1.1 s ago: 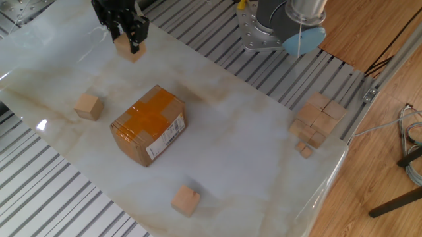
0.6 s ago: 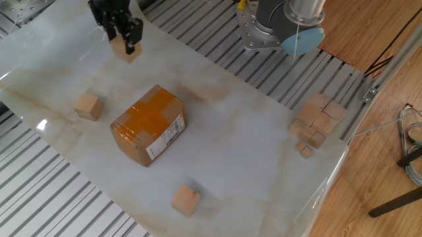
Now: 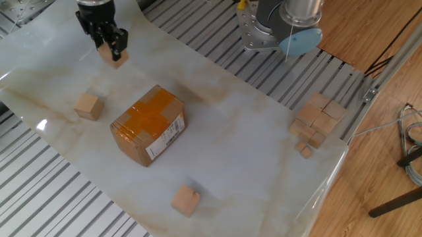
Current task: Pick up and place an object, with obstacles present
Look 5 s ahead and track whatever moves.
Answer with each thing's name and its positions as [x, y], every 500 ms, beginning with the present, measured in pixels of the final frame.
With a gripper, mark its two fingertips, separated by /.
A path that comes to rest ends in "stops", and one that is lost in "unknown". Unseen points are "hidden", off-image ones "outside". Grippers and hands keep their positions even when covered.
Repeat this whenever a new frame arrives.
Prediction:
wooden cube: [113, 55] [110, 65] [110, 72] [115, 80] [114, 81] [114, 83] [114, 85] [114, 87] stops
gripper: [110, 55]/[110, 55] [106, 67]/[106, 67] [107, 73]/[107, 73] [112, 80]/[112, 79] [112, 83]/[110, 82] [114, 87]/[108, 83] [115, 89]/[107, 83] [116, 90]/[106, 83] [118, 91]/[104, 82] [119, 92]/[102, 82] [119, 81]/[102, 72]

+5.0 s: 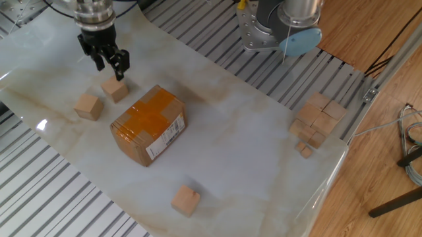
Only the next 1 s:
gripper: [119, 80]/[103, 71] [111, 65]/[110, 65] [117, 59]/[116, 59]

